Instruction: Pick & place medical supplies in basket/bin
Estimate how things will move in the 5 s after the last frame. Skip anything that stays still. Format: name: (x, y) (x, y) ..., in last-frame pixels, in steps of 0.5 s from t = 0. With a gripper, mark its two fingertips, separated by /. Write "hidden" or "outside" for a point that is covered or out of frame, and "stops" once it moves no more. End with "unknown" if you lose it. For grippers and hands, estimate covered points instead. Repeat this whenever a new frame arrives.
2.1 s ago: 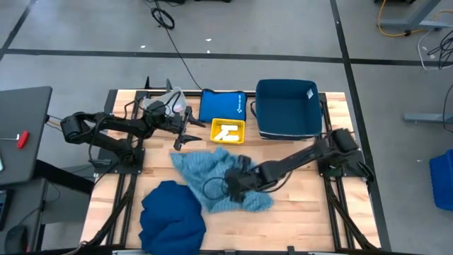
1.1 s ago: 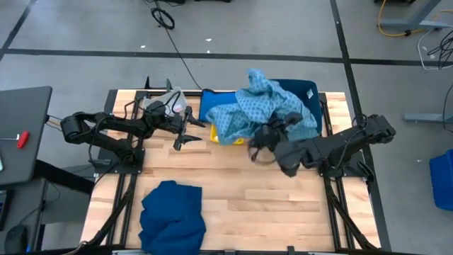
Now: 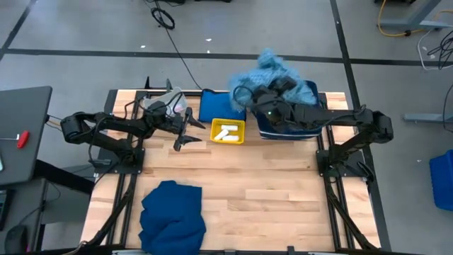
light blue patterned gown: (273, 85) (276, 93) (279, 100) (282, 108) (278, 108) (278, 109) (278, 111) (279, 113) (283, 114) (288, 116) (289, 116)
robot's right gripper: (268, 78)/(269, 78) (278, 98)/(279, 97) (288, 113)/(288, 113) (291, 132)/(291, 131) (283, 131)/(286, 128) (280, 129)/(288, 122) (275, 112)/(282, 105) (268, 94)/(270, 92) (264, 98)/(264, 98) (280, 124)/(280, 124) (278, 117)/(278, 117)

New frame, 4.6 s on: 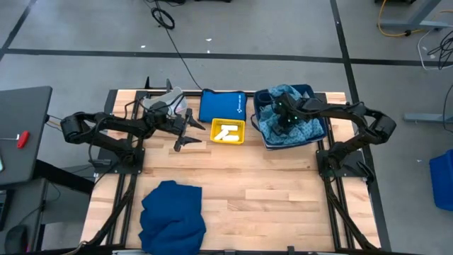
dark blue cloth garment: (172, 219) (172, 219) (172, 219) (172, 219) (172, 219) (172, 219) (172, 219) (172, 220) (185, 210) (200, 190) (212, 170)
robot's left gripper: (206, 129)/(202, 141) (206, 130)/(202, 141) (205, 130)/(202, 141) (205, 131)/(202, 142) (207, 156)/(200, 167) (202, 175)/(194, 189) (182, 194)/(178, 211) (174, 207)/(171, 224) (189, 195)/(190, 209) (205, 175)/(205, 177) (214, 159)/(215, 161)
robot's right gripper: (280, 124)/(280, 124) (277, 116)/(277, 116) (275, 105)/(275, 105) (252, 113)/(252, 113) (246, 137)/(246, 137) (252, 153)/(252, 153) (256, 161)/(256, 161) (257, 162)/(257, 162) (257, 162)/(257, 162) (255, 162)/(255, 162) (239, 168)/(239, 167)

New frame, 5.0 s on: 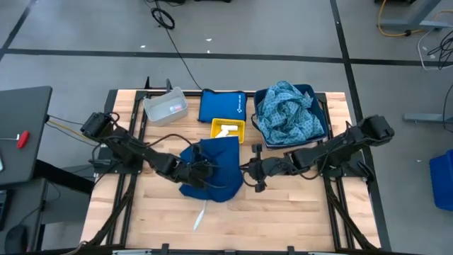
dark blue cloth garment: (212, 170) (215, 170) (218, 170) (220, 171) (220, 173) (221, 176) (221, 168) (231, 141) (240, 115) (252, 104) (266, 105)
robot's left gripper: (214, 159)/(215, 161) (219, 156)/(219, 158) (226, 159)/(226, 161) (233, 163)/(233, 165) (235, 166)/(234, 168) (235, 166)/(234, 168) (230, 149)/(229, 170) (217, 142)/(217, 164) (217, 147)/(215, 168) stops
robot's right gripper: (239, 168)/(239, 167) (238, 168)/(239, 152) (234, 172)/(233, 155) (228, 170)/(228, 153) (228, 167)/(227, 160) (228, 167)/(228, 163) (226, 164)/(226, 161) (227, 155)/(228, 152) (240, 121)/(242, 119) (270, 98)/(273, 96) (279, 94)/(282, 93)

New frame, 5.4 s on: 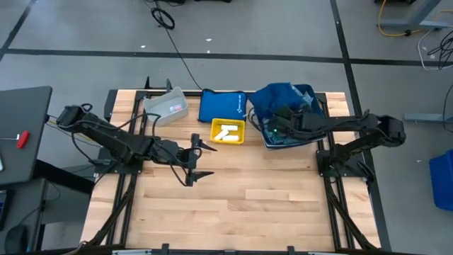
dark blue cloth garment: (277, 106) (278, 110) (279, 115) (279, 114) (280, 113) (282, 114) stops
robot's right gripper: (285, 110)/(288, 108) (287, 131)/(289, 129) (284, 139)/(293, 128) (282, 132)/(291, 121) (283, 127)/(293, 115) (265, 128)/(269, 120) (240, 150)/(240, 150) (259, 156)/(259, 156) (273, 165)/(273, 165) (275, 168)/(275, 168) (275, 168)/(275, 168)

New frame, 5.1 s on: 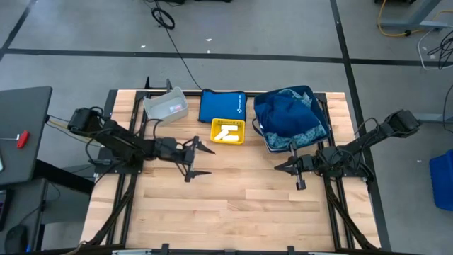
robot's left gripper: (215, 153)/(212, 172) (197, 140)/(198, 158) (191, 139)/(191, 157) (188, 124)/(190, 139) (190, 129)/(190, 143) (190, 138)/(189, 153) (184, 135)/(185, 152) (179, 130)/(182, 146) stops
robot's right gripper: (275, 168)/(275, 168) (274, 168)/(274, 168) (273, 161)/(273, 161) (276, 145)/(276, 145) (273, 154)/(273, 154) (275, 160)/(275, 160) (286, 166)/(286, 166) (287, 159)/(287, 159) stops

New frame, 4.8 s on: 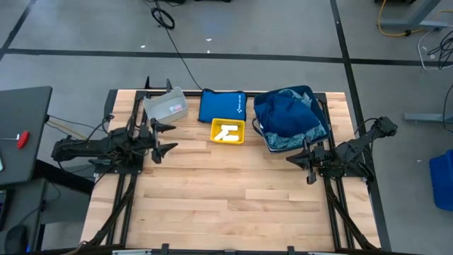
small grey plastic bin: (166, 106) (166, 106) (166, 106) (166, 106) (166, 106) (166, 106) (166, 106) (166, 107) (167, 115) (172, 122) (181, 135)
robot's left gripper: (176, 128)/(178, 143) (177, 129)/(180, 144) (177, 129)/(180, 145) (177, 129)/(180, 145) (171, 119)/(178, 130) (165, 108)/(165, 108) (167, 107)/(167, 107) (171, 114)/(171, 114) (175, 120)/(175, 120) (181, 126)/(181, 126) (186, 141)/(186, 141)

